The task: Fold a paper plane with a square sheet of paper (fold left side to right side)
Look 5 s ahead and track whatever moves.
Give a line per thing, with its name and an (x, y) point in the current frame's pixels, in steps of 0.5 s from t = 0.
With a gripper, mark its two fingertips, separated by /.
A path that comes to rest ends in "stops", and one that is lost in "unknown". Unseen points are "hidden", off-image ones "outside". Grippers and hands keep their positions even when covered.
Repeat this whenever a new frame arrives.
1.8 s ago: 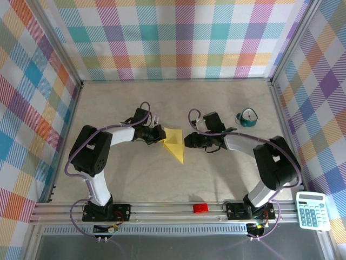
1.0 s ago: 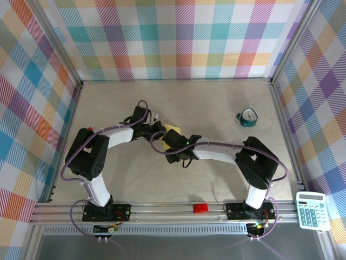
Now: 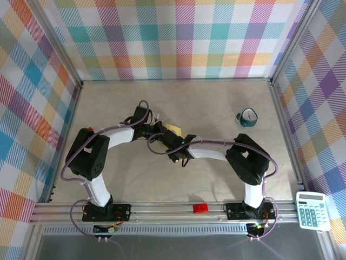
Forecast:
robot's left gripper: (169, 134)/(169, 134) (162, 131)/(166, 129) (149, 131)/(154, 128) (157, 140)/(162, 137) (162, 145)/(167, 143) stops

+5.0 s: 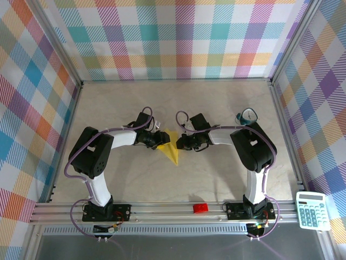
robot's left gripper: (164, 145)/(170, 142) (164, 145)/(170, 142) (163, 144)/(169, 142) (169, 139)/(169, 139) (171, 140)/(171, 140) stops
robot's right gripper: (177, 148)/(177, 148) (177, 149)/(177, 149) (176, 149)/(177, 149) (177, 149)/(177, 149) (177, 149)/(177, 149) (177, 149)/(177, 149) (176, 149)/(177, 149) (177, 144)/(180, 144) (172, 151)/(172, 151) (174, 160)/(174, 160) (174, 161)/(174, 161)

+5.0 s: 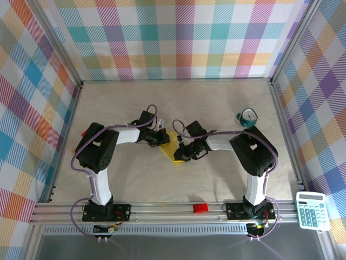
robot's right gripper: (174, 161)/(174, 161) (174, 162)/(174, 162) (174, 164)/(174, 164) (176, 167)/(176, 167) (176, 161)/(176, 161) (172, 153)/(172, 153) (174, 155)/(174, 155) stops

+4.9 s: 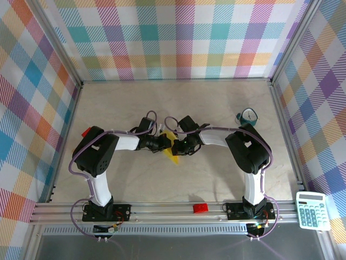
robot's left gripper: (171, 145)/(171, 145) (166, 137)/(166, 137) (159, 125)/(159, 125) (157, 128)/(158, 128) (170, 138)/(170, 138) stops
robot's right gripper: (175, 157)/(175, 157) (175, 157)/(175, 157) (175, 157)/(175, 157) (174, 156)/(175, 156) (174, 156)/(174, 156) (174, 156)/(174, 156) (170, 149)/(170, 149) (169, 149)/(169, 149) (170, 152)/(171, 152) (174, 157)/(174, 157) (175, 160)/(175, 160)

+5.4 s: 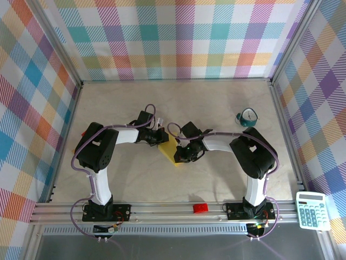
yellow folded paper: (169, 147) (169, 147) (169, 147) (168, 147) (168, 146) (169, 145) (168, 135) (167, 132) (166, 131) (168, 130) (169, 128)
robot's left gripper: (168, 140)/(168, 140) (168, 140)/(168, 140) (168, 140)/(168, 140) (166, 133)/(170, 132) (153, 136)/(159, 134) (151, 133)/(156, 131) (154, 125)/(159, 124) (163, 125)/(166, 125) (165, 122)/(165, 122) (168, 121)/(168, 121) (170, 119)/(170, 119)
robot's right gripper: (176, 163)/(176, 163) (177, 164)/(177, 164) (177, 165)/(177, 165) (178, 153)/(181, 153) (174, 145)/(179, 145) (174, 144)/(174, 144) (175, 132)/(175, 132) (171, 132)/(171, 132) (174, 129)/(176, 129) (178, 137)/(183, 136) (174, 135)/(175, 135)

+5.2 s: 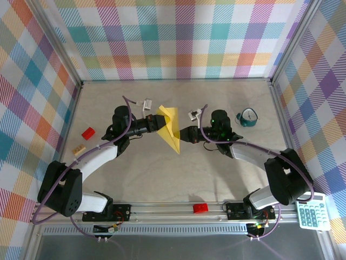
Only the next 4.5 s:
yellow folded paper: (169, 128) (175, 124) (194, 135) (186, 143) (186, 142) (186, 142) (187, 142) (187, 143) (176, 142) (173, 145)
robot's left gripper: (169, 119)/(170, 119) (152, 117)/(158, 118) (116, 122)/(127, 121) (116, 123)/(127, 122) (128, 126)/(139, 125) (156, 137)/(164, 135) (175, 135)/(181, 132) (179, 135)/(179, 135) (166, 128)/(166, 128) (167, 137)/(167, 137)
robot's right gripper: (175, 134)/(175, 134) (181, 131)/(181, 131) (198, 137)/(198, 137) (186, 148)/(189, 144) (189, 144)/(199, 140) (200, 140)/(216, 141) (205, 138)/(219, 143) (201, 139)/(211, 141) (185, 138)/(191, 139) (178, 135)/(181, 135)

